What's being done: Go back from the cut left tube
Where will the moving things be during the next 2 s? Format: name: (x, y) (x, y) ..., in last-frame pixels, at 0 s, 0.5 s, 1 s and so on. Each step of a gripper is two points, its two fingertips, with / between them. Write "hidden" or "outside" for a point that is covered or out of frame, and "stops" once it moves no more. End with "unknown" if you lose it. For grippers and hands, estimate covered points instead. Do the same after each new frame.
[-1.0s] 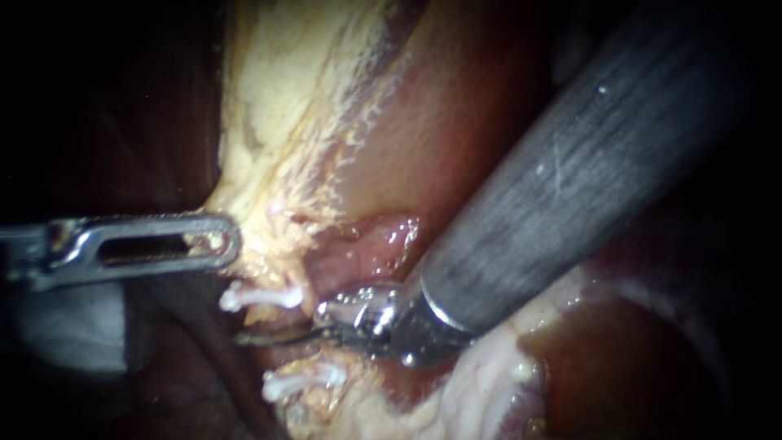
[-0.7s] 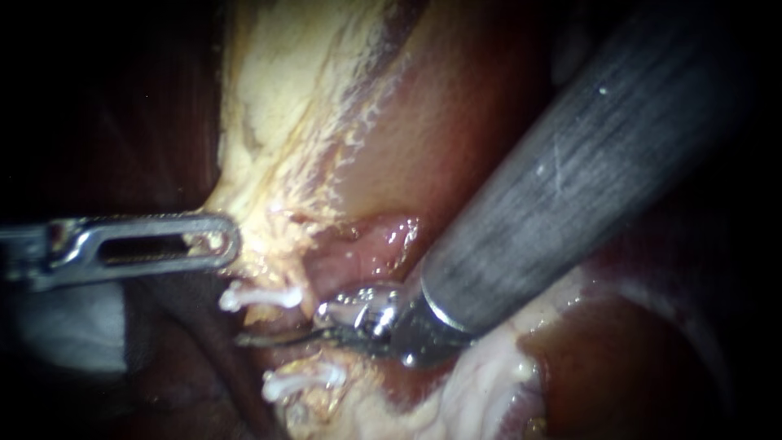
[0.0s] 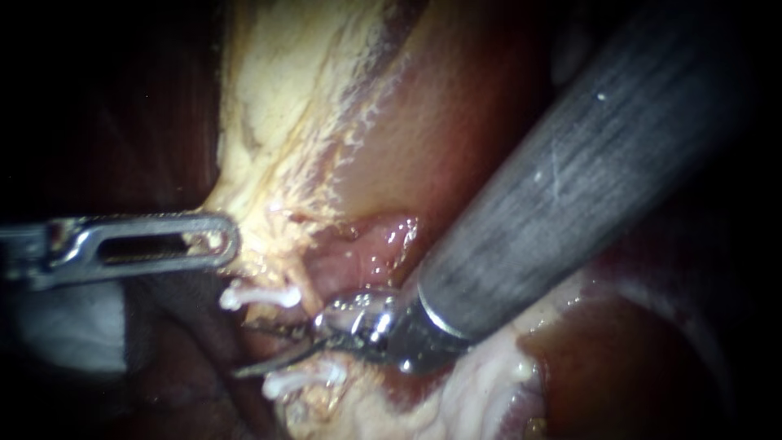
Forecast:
pale yellow gallbladder: (299, 112) (299, 112) (299, 112) (324, 114) (356, 117)
white surgical clip: (260, 296) (258, 293) (257, 292) (295, 298) (335, 303)
white surgical clip: (303, 380) (303, 380) (303, 380) (316, 380) (329, 383)
left gripper: (237, 241)/(231, 233) (236, 238)/(230, 231) (236, 237)/(230, 230) (280, 247)/(274, 237) (329, 253)/(321, 243)
right gripper: (243, 324)/(231, 374) (277, 375)/(292, 431) (459, 262)/(480, 341) (485, 236)/(506, 317) (485, 235)/(505, 317)

